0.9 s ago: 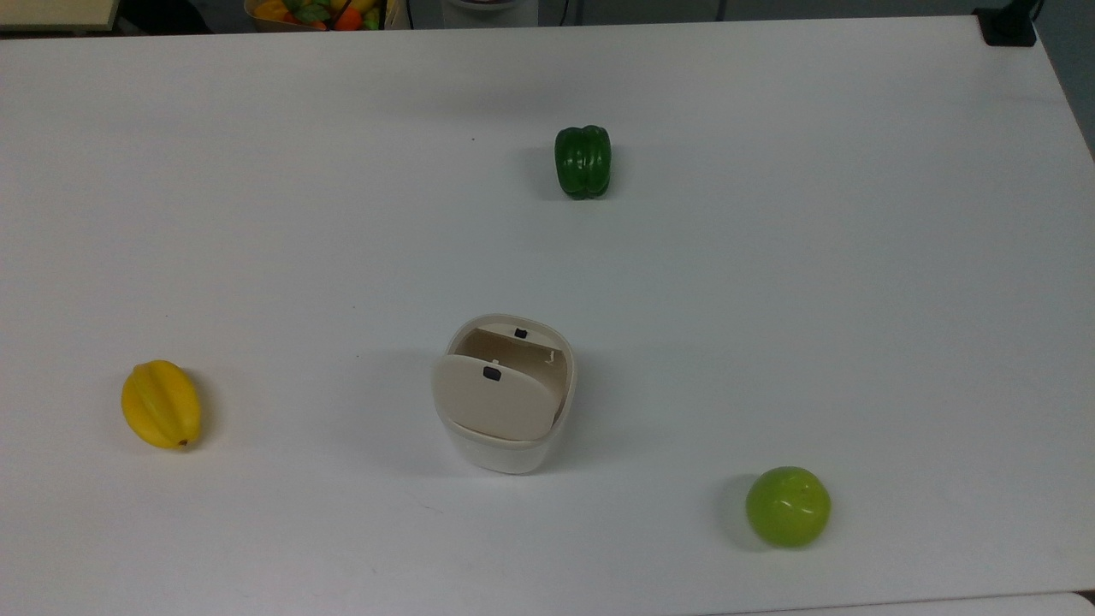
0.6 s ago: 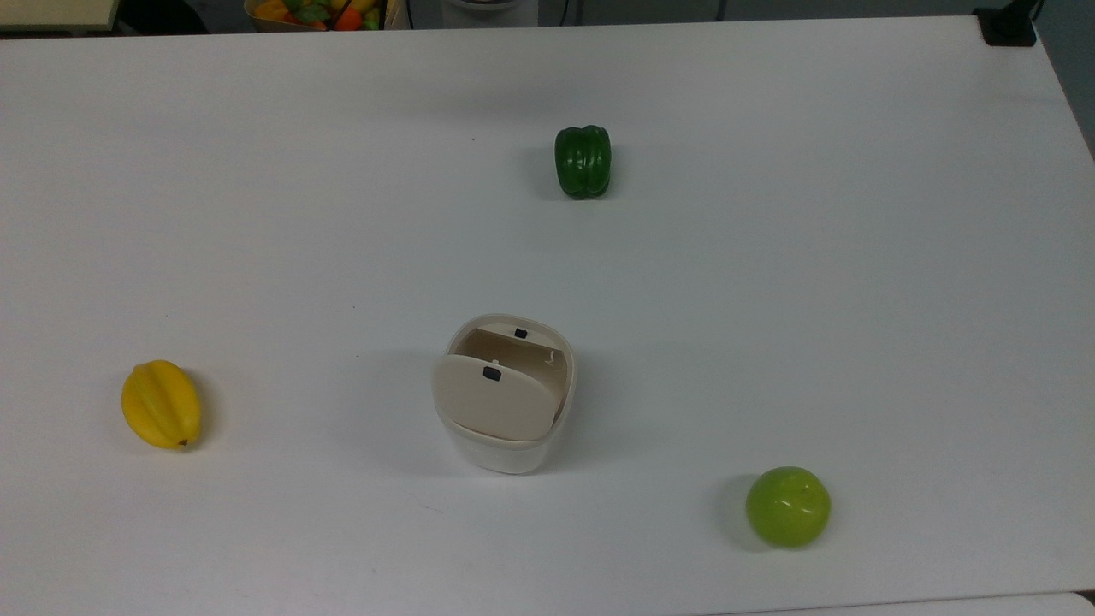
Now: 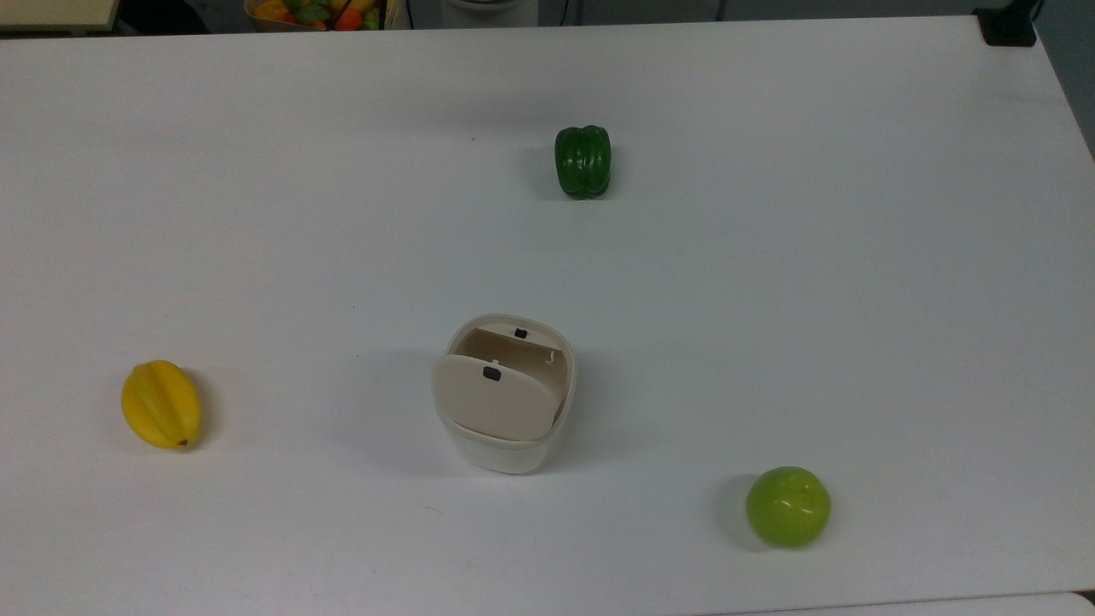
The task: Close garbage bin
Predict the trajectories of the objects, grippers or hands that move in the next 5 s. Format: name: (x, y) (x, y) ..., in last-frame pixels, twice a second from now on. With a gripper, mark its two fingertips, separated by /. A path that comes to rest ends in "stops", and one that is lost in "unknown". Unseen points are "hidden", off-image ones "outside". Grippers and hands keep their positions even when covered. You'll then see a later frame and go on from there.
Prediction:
gripper: outside (343, 25)/(400, 25) (399, 84)/(399, 84) (444, 198)/(446, 198) (430, 322)/(431, 322) (429, 382)/(429, 382) (466, 405)/(467, 405) (499, 380)/(499, 380) (508, 357)/(509, 357) (471, 360)/(472, 360) (468, 360)/(469, 360)

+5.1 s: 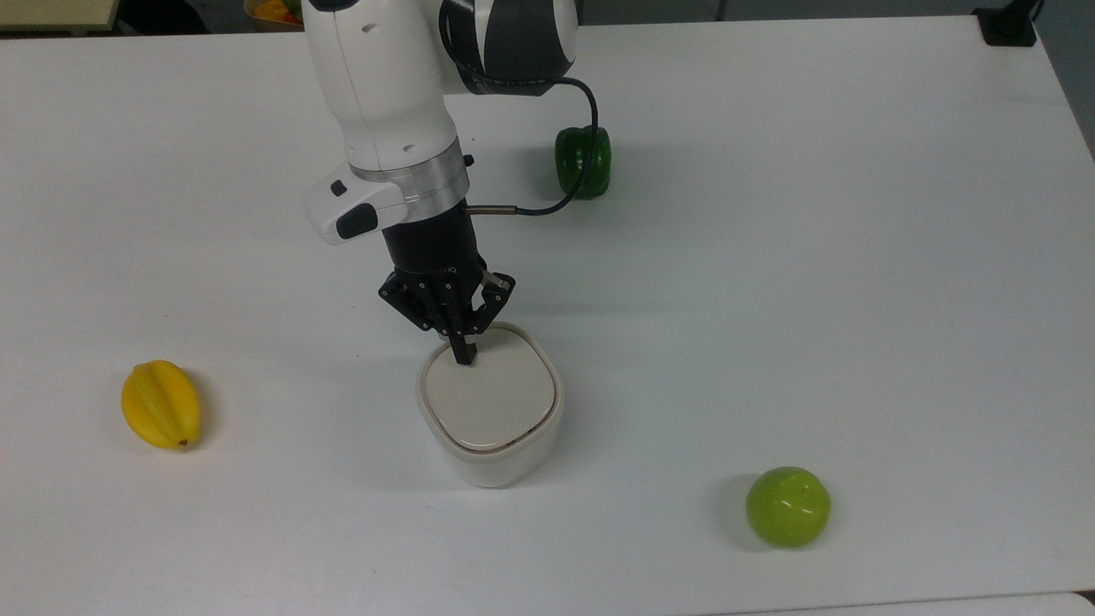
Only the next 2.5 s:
gripper: (468, 360)/(469, 360) (468, 360)/(469, 360) (450, 284)/(455, 284) (393, 120)/(423, 123) (335, 7)/(411, 14) outside

